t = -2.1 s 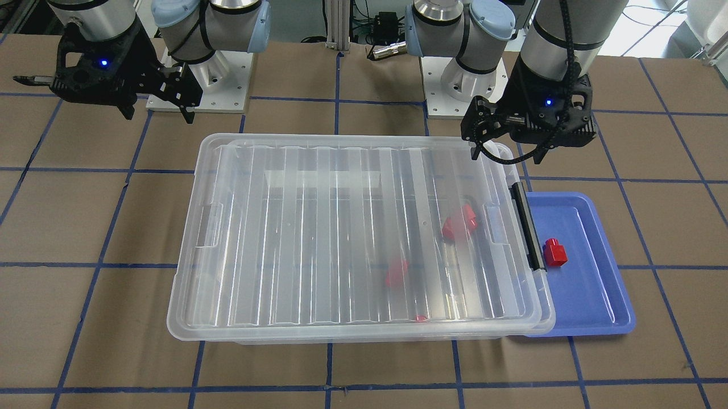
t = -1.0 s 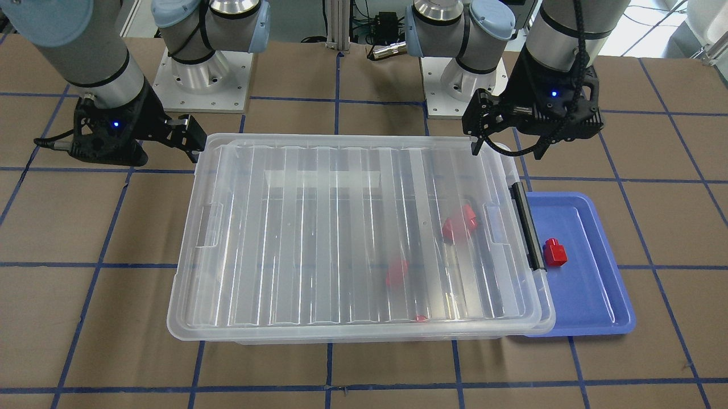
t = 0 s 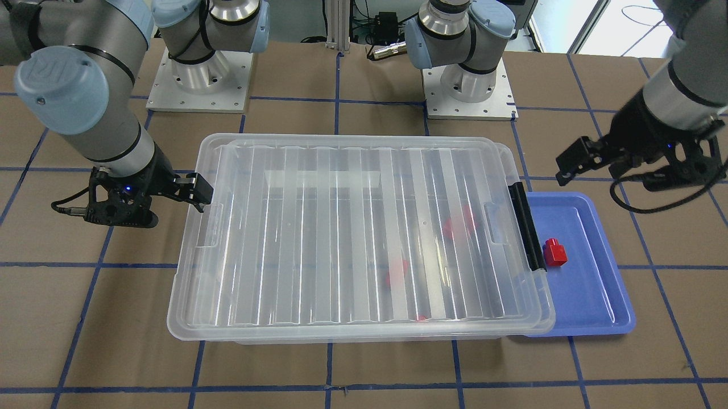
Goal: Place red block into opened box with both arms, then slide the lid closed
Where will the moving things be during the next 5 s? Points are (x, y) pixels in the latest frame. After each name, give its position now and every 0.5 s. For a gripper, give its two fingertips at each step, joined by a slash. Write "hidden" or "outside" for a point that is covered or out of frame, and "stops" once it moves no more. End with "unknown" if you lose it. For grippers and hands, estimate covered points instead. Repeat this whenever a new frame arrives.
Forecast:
clear plastic lid: (355, 231) (354, 231) (353, 231) (333, 231) (310, 230) (286, 229) (264, 228) (245, 226) (241, 227) (238, 227) (235, 227)
red block: (555, 252) (555, 252) (555, 252) (555, 252) (555, 252) (555, 252) (557, 253) (570, 254) (595, 239) (556, 241) (514, 244)
robot's left gripper: (607, 175)/(559, 181) (635, 229)/(594, 232) (606, 243)/(571, 239) (586, 258)/(553, 254) (568, 262)/(533, 258) (568, 259)/(534, 256) (563, 252)/(539, 251) (573, 254)/(559, 253) (601, 239)/(583, 236) (540, 226)/(520, 224) (489, 235)/(471, 234)
robot's right gripper: (200, 207)/(151, 203) (202, 213)/(154, 209) (199, 214)/(151, 210) (183, 213)/(133, 210) (151, 212)/(99, 210) (131, 211)/(78, 210) (111, 209)/(56, 209) (92, 206)/(37, 206) (87, 207)/(32, 208) (80, 208)/(24, 208) (77, 208)/(21, 208)

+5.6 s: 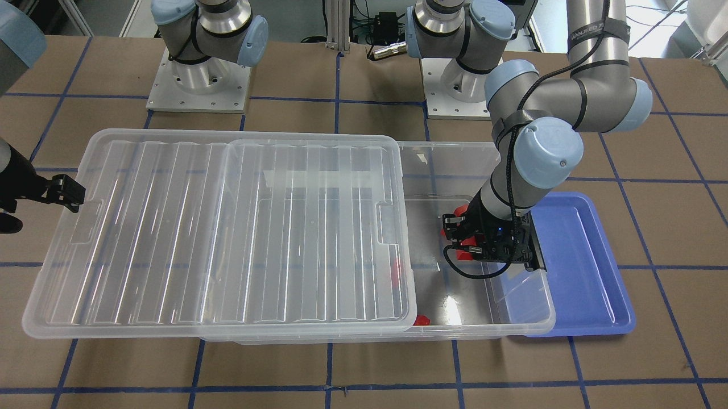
clear plastic lid: (232, 227) (232, 227) (232, 227) (232, 227) (232, 227) (232, 227) (232, 227) (232, 227) (243, 228) (266, 229) (289, 230)
red block: (466, 247) (464, 251) (462, 256) stops
robot's left gripper: (472, 244)/(456, 244) (464, 247)/(449, 245) (469, 251)/(454, 250) (475, 253)/(452, 251) (493, 247)/(449, 244) (511, 212)/(462, 209) (507, 176)/(453, 169) (510, 161)/(454, 156) (507, 148)/(451, 142) (508, 151)/(452, 146) (510, 162)/(454, 157)
robot's right gripper: (73, 206)/(15, 205) (65, 188)/(4, 186) (64, 180)/(2, 178) (68, 180)/(7, 178) (68, 180)/(7, 177) (69, 181)/(8, 178) (64, 186)/(4, 183) (43, 195)/outside (51, 204)/outside (74, 207)/(18, 205) (105, 213)/(52, 212)

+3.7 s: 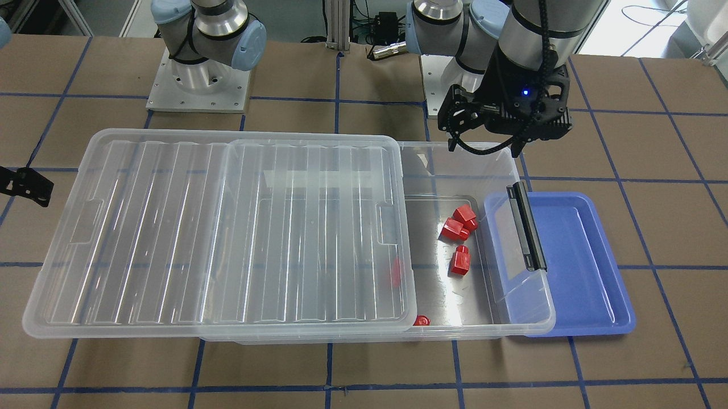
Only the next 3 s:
clear plastic lid: (232, 227) (255, 228) (277, 229) (300, 231) (336, 231) (356, 231) (361, 231)
robot's right gripper: (45, 201)/outside (60, 205)/(4, 202) (88, 210)/(33, 209) (125, 216)/(73, 213) (164, 218)/(113, 213) (185, 219)/(136, 213) (185, 213)/(135, 208)

